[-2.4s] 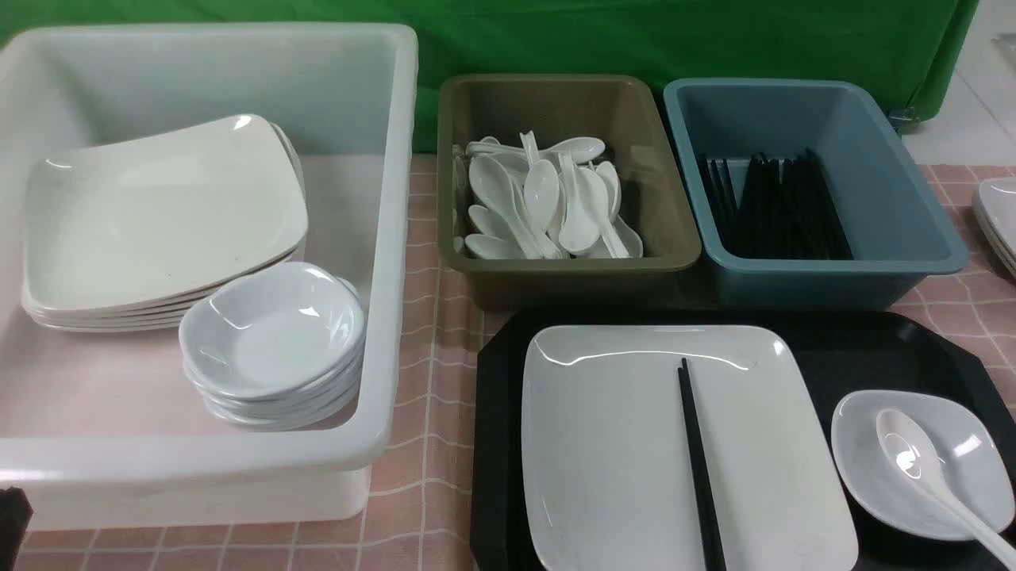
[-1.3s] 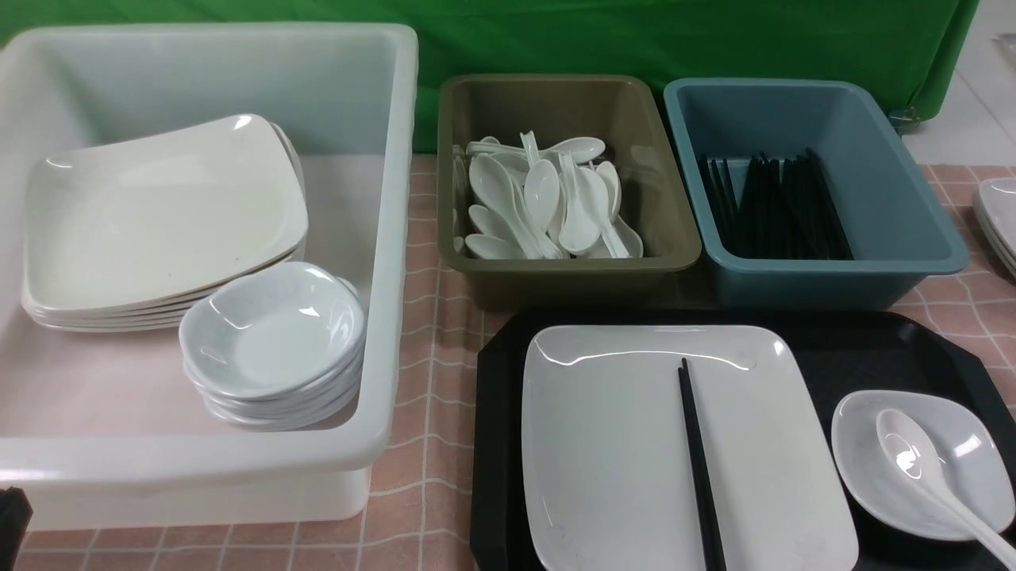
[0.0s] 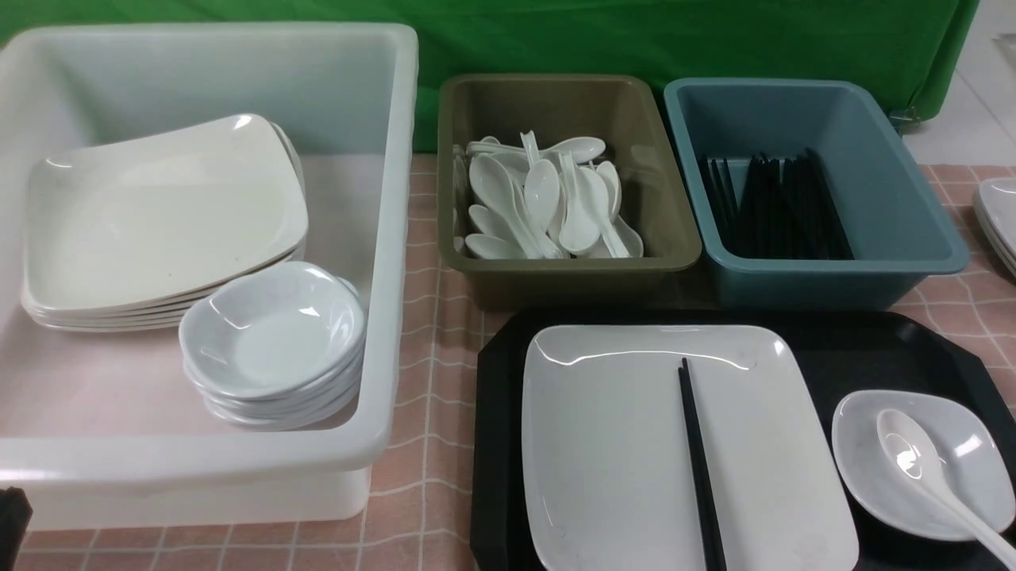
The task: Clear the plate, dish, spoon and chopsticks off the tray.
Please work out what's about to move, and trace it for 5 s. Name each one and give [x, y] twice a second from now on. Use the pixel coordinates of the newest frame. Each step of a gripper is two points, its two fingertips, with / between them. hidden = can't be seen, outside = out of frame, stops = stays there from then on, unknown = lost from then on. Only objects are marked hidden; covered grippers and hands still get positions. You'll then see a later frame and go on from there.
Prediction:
white soup spoon: [943, 484] [943, 484] [946, 493] [919, 324] [733, 268] [547, 213] [510, 201] stops
black chopsticks: [700, 469] [700, 469] [700, 469] [700, 469] [700, 469] [700, 469] [700, 469] [700, 469] [719, 471] [784, 275] [845, 87]
robot's right gripper: outside [946, 450]/[1001, 442] [913, 498]/[960, 490] [900, 344]/[936, 343] [577, 82]/[608, 81] [593, 126]/[615, 121] [748, 357]/[758, 354] [681, 477]/[733, 463] [712, 490]/[730, 485] [741, 425]/[760, 419] [828, 36]/[848, 35]

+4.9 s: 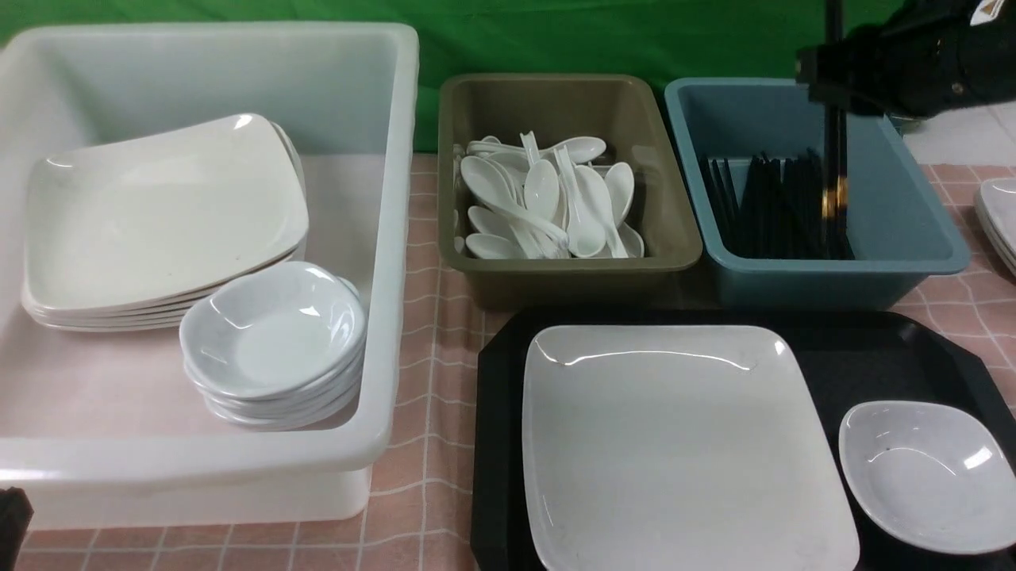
black chopsticks: [835, 117] [782, 182] [767, 206] [767, 206] [767, 206] [767, 206] [767, 206] [767, 206] [767, 206] [767, 206] hidden
small white dish: [929, 476] [929, 476] [929, 476] [929, 476] [929, 476] [899, 448] [733, 291] [568, 134] [380, 232] [265, 326] [267, 322]
robot's right gripper: [810, 89]/[831, 87] [778, 108]/[812, 107] [912, 87]/[916, 87] [932, 449]/[947, 443] [875, 522]/[911, 469] [872, 543]/[895, 486] [898, 442]/[903, 432] [694, 161]/[703, 153] [240, 305]/[241, 293] [261, 346]/[263, 296] [305, 250]/[317, 197]

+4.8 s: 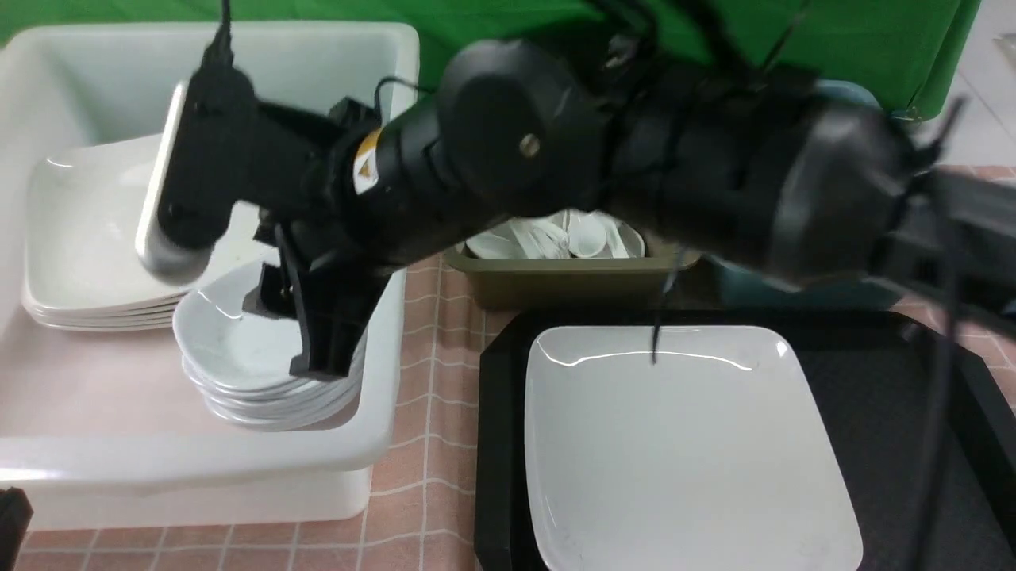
large white square plate: [684, 455] [684, 455] [684, 455] [684, 455] [684, 455] [684, 455] [684, 455] [686, 453] [697, 443] [719, 433] [741, 439]
robot's left gripper: [9, 503]/[11, 503] [9, 503]/[11, 503] outside outside [3, 316]/[4, 314] [386, 448]/[387, 447] outside outside/[610, 566] [559, 523]/[626, 500] [570, 497]/[629, 473] [594, 491]/[603, 487]
robot's right gripper: [260, 307]/[268, 238] [579, 184]/[581, 178] [922, 409]/[925, 407] [901, 433]/[905, 432] [889, 458]/[892, 458] [895, 424]/[900, 423] [894, 426]/[903, 425] [892, 426]/[905, 425] [892, 426]/[905, 425] stops

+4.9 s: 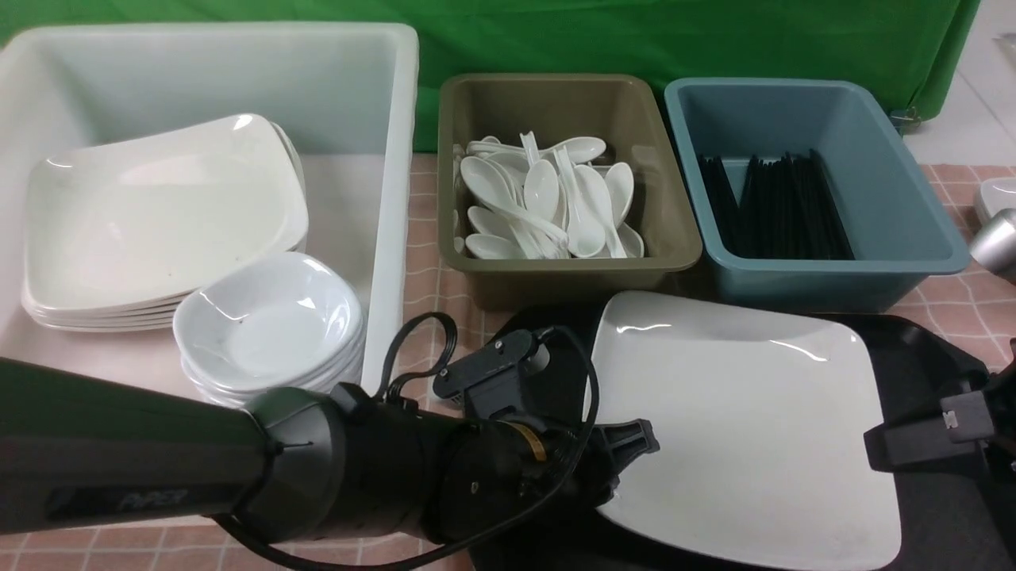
large white square plate: [740, 431] [746, 468] [616, 224] [211, 77] [130, 140] [135, 187] [165, 208] stops
robot's left gripper: [591, 495]/[602, 491] [606, 476]/[610, 475] [441, 224]/[444, 221] outside outside outside outside/[19, 242] [34, 190]/[37, 188] [269, 231]/[269, 231] [281, 222]/[282, 222] [281, 221]/[282, 220]
robot's right gripper: [890, 431]/[907, 430] [933, 372]/[951, 368] outside outside outside outside outside outside outside outside outside

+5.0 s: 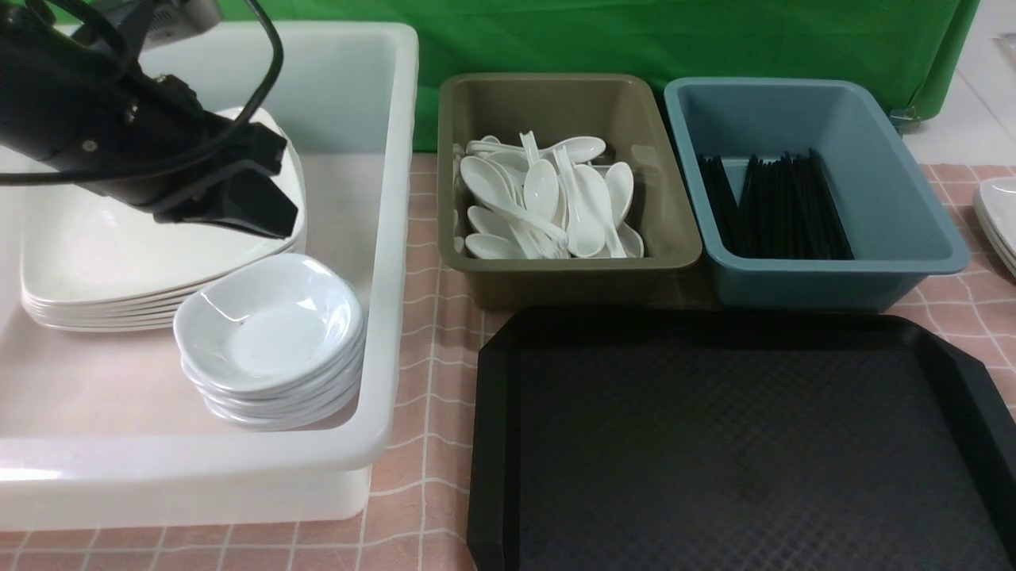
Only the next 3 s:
robot's left gripper: [281, 221]/[282, 220] [259, 257]/[260, 257] [119, 312]/[121, 313] outside outside outside outside

